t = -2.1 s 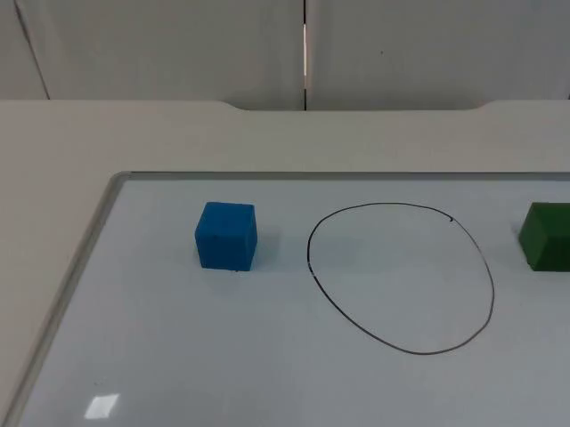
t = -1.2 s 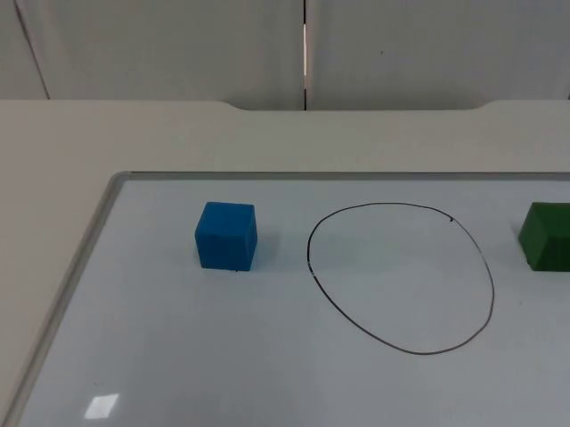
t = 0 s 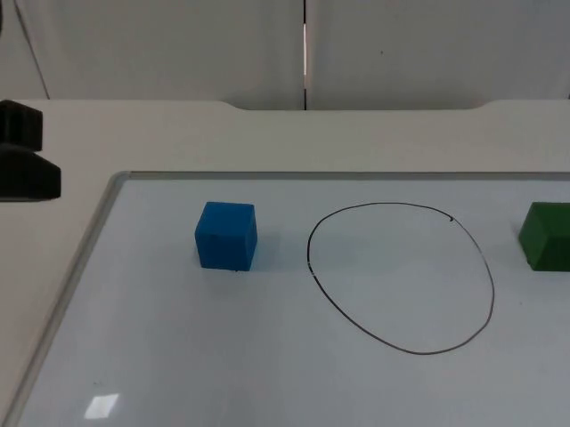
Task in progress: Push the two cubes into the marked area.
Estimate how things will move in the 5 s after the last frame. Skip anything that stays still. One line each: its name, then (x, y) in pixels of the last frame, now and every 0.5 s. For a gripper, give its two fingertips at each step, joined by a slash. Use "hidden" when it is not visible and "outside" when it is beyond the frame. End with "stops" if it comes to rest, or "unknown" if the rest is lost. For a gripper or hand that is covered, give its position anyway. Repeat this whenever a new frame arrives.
blue cube: (226, 236) (226, 236) (226, 236) (226, 236) (227, 236) (228, 237) (244, 239) (263, 243) (272, 244) (287, 245) (300, 246)
robot's left gripper: (44, 178)/(44, 178) (117, 192)/(117, 192) (146, 199)/(146, 199) (165, 221)/(165, 221) (174, 233)/(174, 233) (199, 238)/(199, 238) (214, 243)/(214, 243) (235, 259)/(235, 259) (243, 262)/(243, 262) (261, 269)/(261, 269) (267, 257)/(267, 257)

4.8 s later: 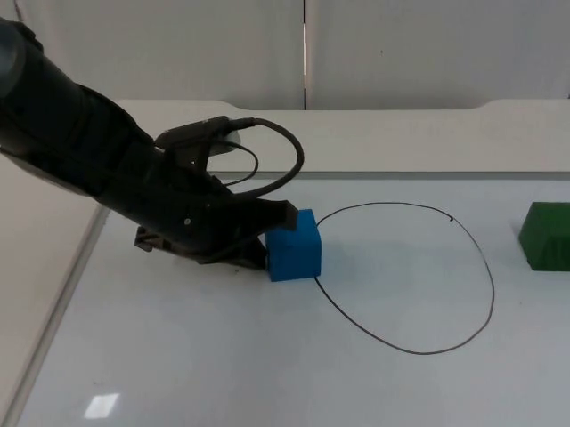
blue cube: (293, 246) (310, 246) (321, 246) (333, 245) (349, 245) (362, 246) (370, 246) stops
robot's left gripper: (262, 259)/(262, 259) (280, 262)/(280, 262) (287, 264)/(287, 264) (303, 253)/(303, 253) (318, 247)/(318, 247) (331, 249)/(331, 249) (331, 251)/(331, 251) (249, 156)/(249, 156) (154, 104)/(154, 104) (62, 15)/(62, 15) outside

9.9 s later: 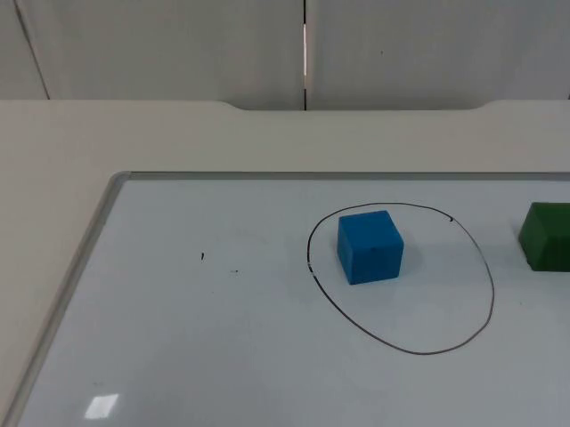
green cube: (554, 237) (554, 237) (554, 237) (554, 237) (554, 237) (554, 237) (554, 237) (554, 237) (544, 236) (518, 234) (491, 232)
robot's right gripper: outside outside outside outside outside outside outside outside outside outside (568, 220)/outside

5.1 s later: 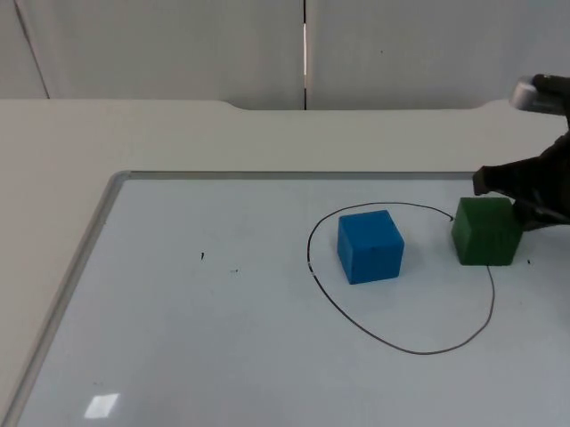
green cube: (486, 231) (472, 232) (458, 233) (443, 233) (434, 233) stops
robot's right gripper: (558, 217)/(561, 217) (546, 212)/(549, 212) (520, 214)/(523, 215) (495, 217)/(498, 217) (516, 236)/(519, 236) outside outside outside outside outside outside

